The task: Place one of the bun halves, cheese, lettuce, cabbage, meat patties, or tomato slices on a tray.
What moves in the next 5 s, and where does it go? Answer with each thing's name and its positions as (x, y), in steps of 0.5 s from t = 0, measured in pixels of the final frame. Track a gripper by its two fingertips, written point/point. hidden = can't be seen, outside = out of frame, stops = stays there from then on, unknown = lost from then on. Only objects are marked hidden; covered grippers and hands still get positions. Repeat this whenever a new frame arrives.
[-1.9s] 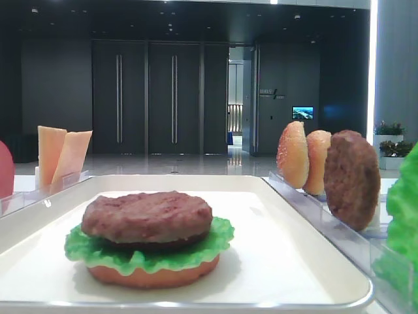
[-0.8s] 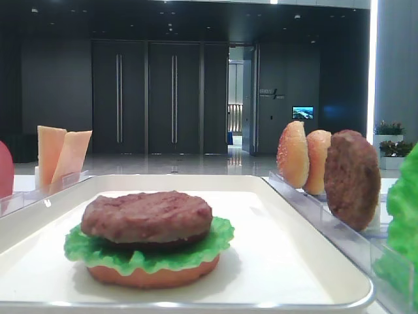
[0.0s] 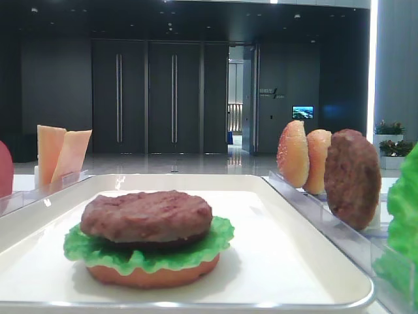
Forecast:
orange cheese slice: (71, 160) (71, 160) (71, 160) (71, 160) (71, 160) (71, 160) (71, 160) (71, 160) (71, 160) (80, 146) (99, 123)
black two-finger gripper: outside outside (0, 88)/(24, 85) (0, 90)/(27, 88) (18, 90)/(66, 87) (41, 100)/(98, 96) (53, 121)/(110, 117) (54, 139)/(111, 137) (61, 145)/(96, 146) (77, 128)/(88, 130) (92, 101)/(99, 102)

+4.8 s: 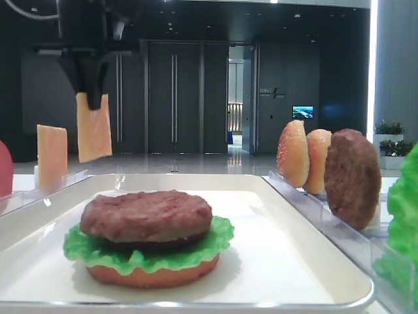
orange cheese slice: (93, 128) (112, 112) (130, 96) (148, 80) (142, 116) (148, 130) (149, 153) (145, 165) (134, 179) (132, 188) (129, 198)
black two-finger gripper: (88, 107)/(95, 109) (100, 89)/(107, 87) (111, 70)/(119, 66) (122, 51)/(131, 45) (119, 87)/(128, 82) (124, 100)/(134, 94) (123, 121)/(134, 115) (117, 135)/(129, 129) (95, 158)/(114, 142) (53, 154)/(98, 123) (11, 149)/(82, 105)

